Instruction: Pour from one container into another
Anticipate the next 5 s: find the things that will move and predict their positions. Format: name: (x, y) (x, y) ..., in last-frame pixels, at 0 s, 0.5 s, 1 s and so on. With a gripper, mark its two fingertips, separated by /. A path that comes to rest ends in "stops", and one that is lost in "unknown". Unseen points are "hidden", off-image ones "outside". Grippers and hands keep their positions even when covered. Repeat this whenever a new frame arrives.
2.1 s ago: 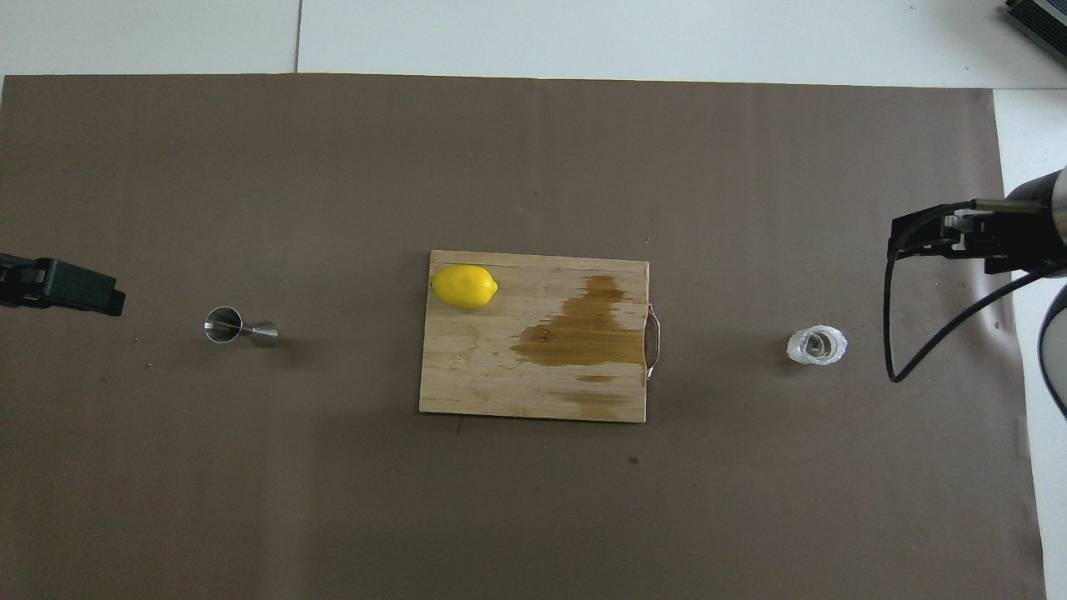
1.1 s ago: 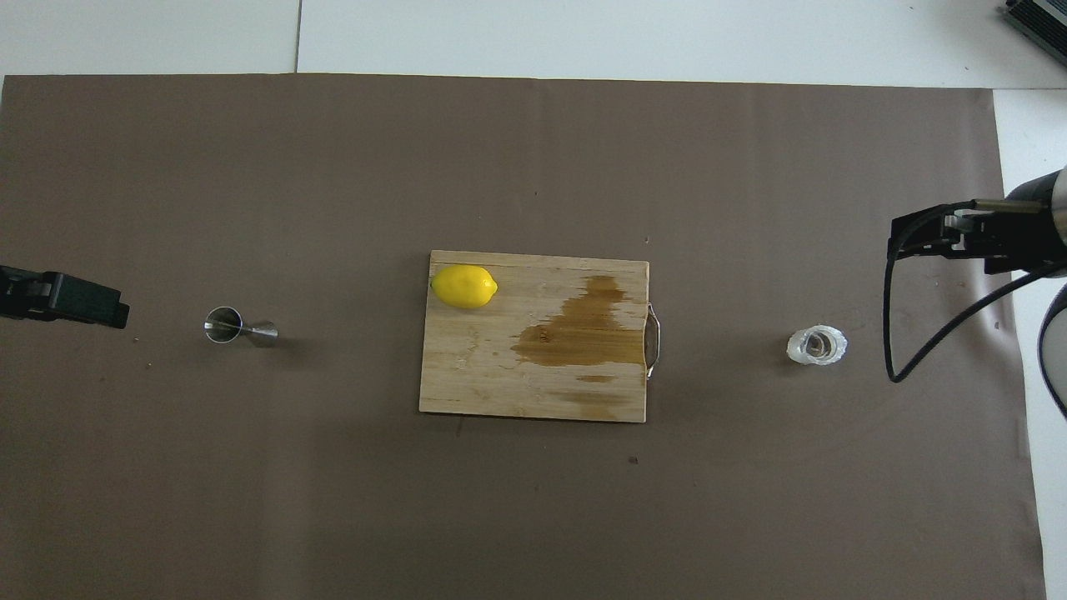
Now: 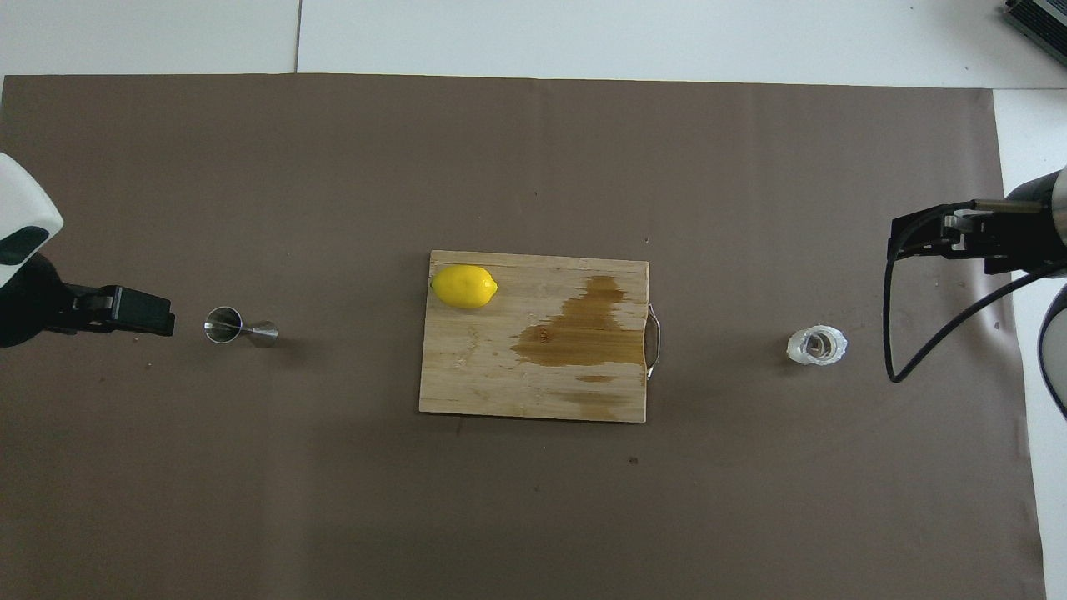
robot's left gripper: (164, 324)/(74, 324) (197, 343)/(127, 370) (221, 354)/(164, 404) (240, 353)/(192, 418) (221, 318)/(185, 388) (208, 283)/(184, 353) (212, 281)/(191, 349) (218, 284)/(199, 348) (227, 284)/(209, 347) (231, 286)/(214, 349) (232, 292)/(217, 350)

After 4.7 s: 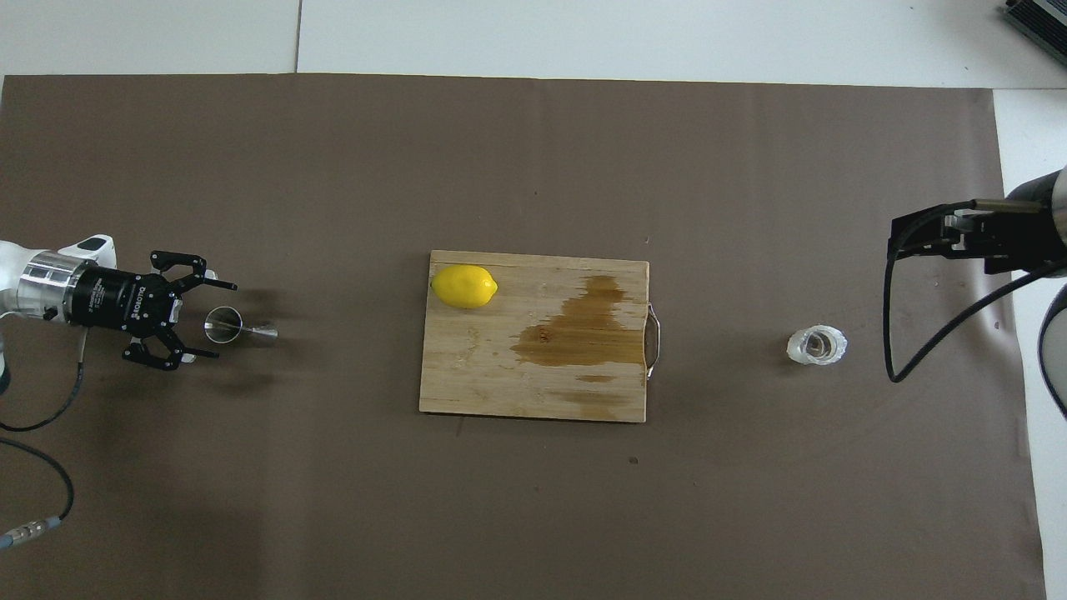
steel jigger: (240, 328) (240, 328) (240, 325) (240, 324) (242, 321) (268, 309) (333, 300) (440, 286) (535, 293) (584, 304) (583, 315)
robot's left gripper: (232, 288)/(216, 351) (232, 292)/(218, 349) (235, 305)/(227, 338) (234, 304)/(226, 337) (236, 302)/(228, 335) (256, 292)/(248, 325) (333, 275)/(324, 312) (439, 261)/(437, 299) (545, 264)/(552, 299) (588, 291)/(598, 325) (580, 293)/(590, 326)

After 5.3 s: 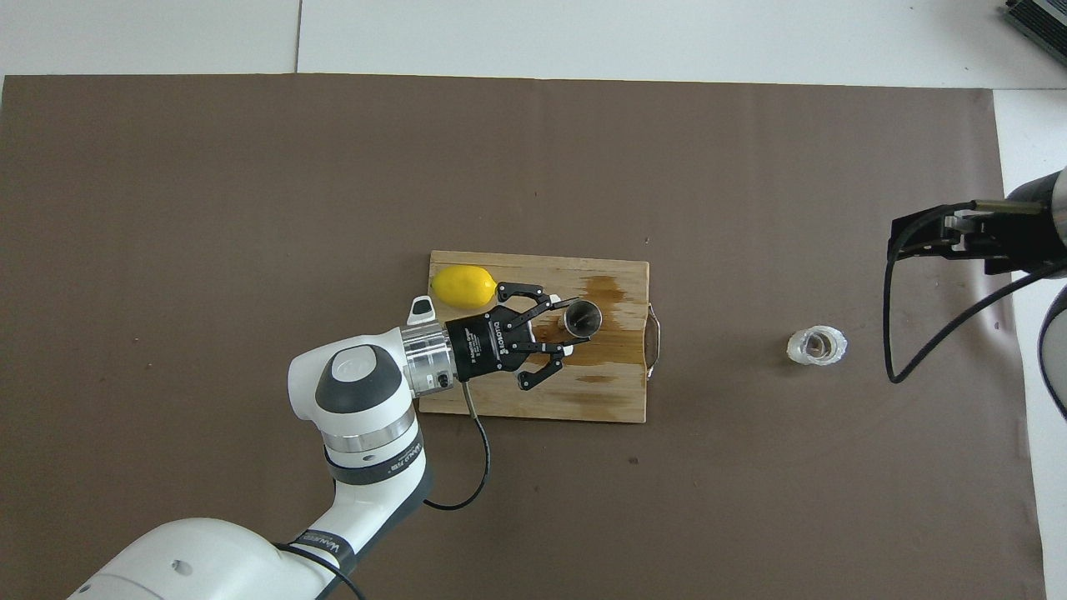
robot's left gripper: (577, 299)/(586, 331) (575, 303)/(583, 335) (571, 301)/(581, 344) (560, 286)/(574, 350) (565, 280)/(578, 350) (519, 250)/(520, 324) (466, 256)/(433, 321) (393, 296)/(327, 343) (314, 309)/(233, 334) (201, 308)/(116, 334) (118, 301)/(22, 322)
robot's right gripper: (988, 261)/(895, 249) (988, 261)/(895, 249) (988, 261)/(895, 249) (988, 261)/(896, 249) (986, 252)/(897, 263) (955, 238)/(889, 290) (897, 254)/(873, 323) (856, 298)/(851, 363) (838, 316)/(838, 378) (822, 315)/(824, 374) (811, 320)/(814, 378)

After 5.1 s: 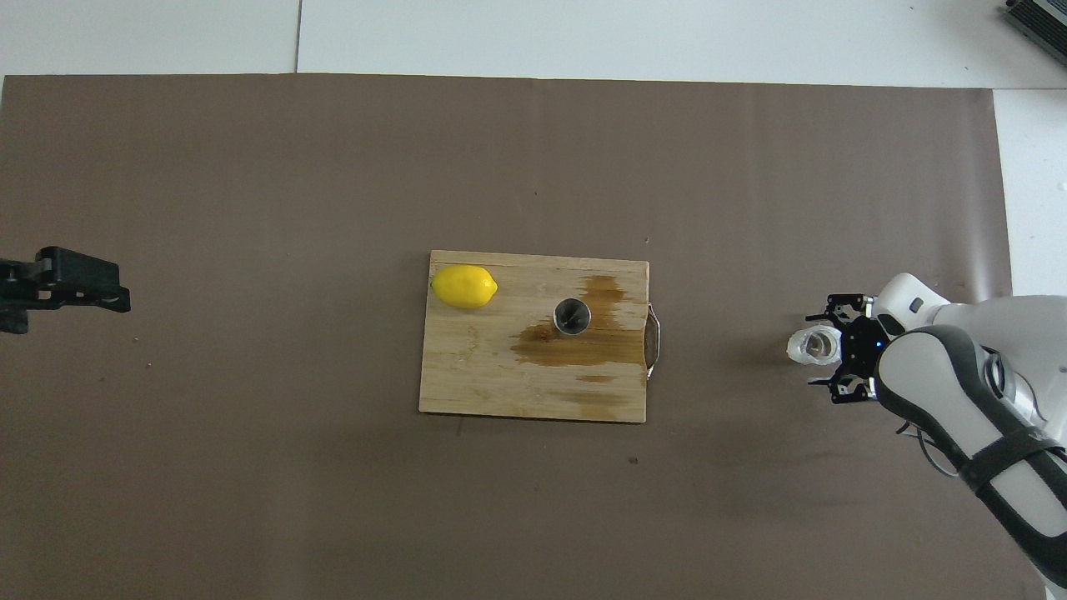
small clear glass: (817, 345) (816, 346) (806, 342) (772, 319) (706, 300) (636, 289) hidden hidden (624, 293) (617, 292) (614, 289)
robot's right gripper: (811, 320)/(814, 378) (808, 327)/(810, 373) (804, 329)/(806, 360) (763, 304)/(761, 338) (708, 287)/(699, 323) (639, 270)/(628, 307) (619, 272)/(616, 308) (616, 277)/(619, 312) (608, 280)/(615, 315) (605, 274)/(614, 308) (603, 273)/(612, 307)

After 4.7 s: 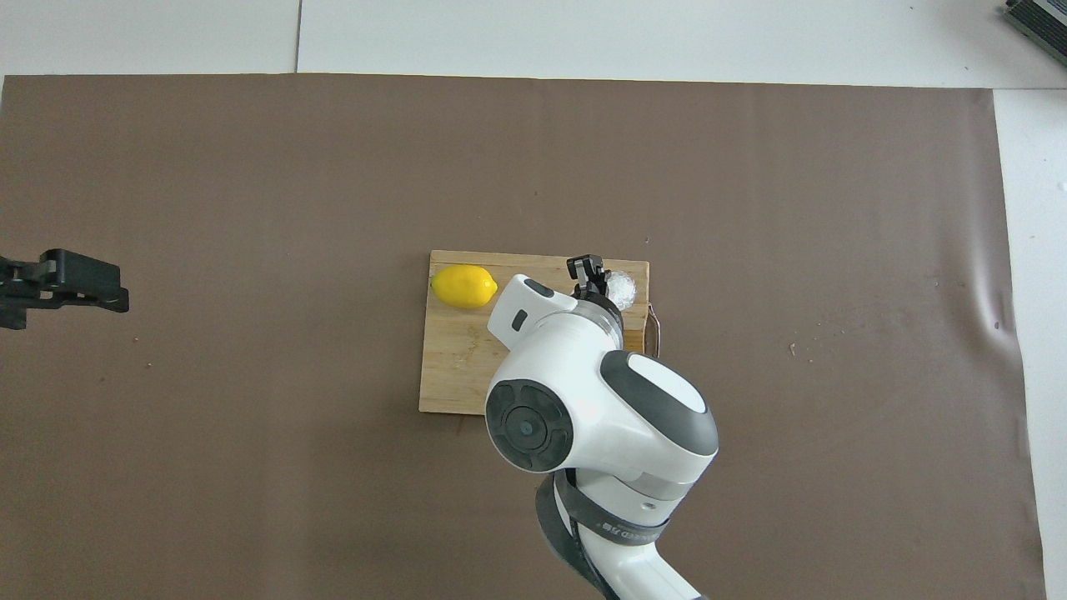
small clear glass: (615, 292) (614, 287) (609, 287) hidden (685, 273) (734, 285) (778, 307) (799, 316) stops
robot's right gripper: (603, 274)/(612, 308) (602, 271)/(611, 305) (595, 269)/(601, 304) (617, 267)/(618, 303) (669, 259)/(671, 294) (738, 268)/(741, 300) (777, 293)/(780, 323) (810, 288)/(810, 346) (868, 216)/(841, 278) (887, 183)/(826, 218) (949, 179)/(869, 177)

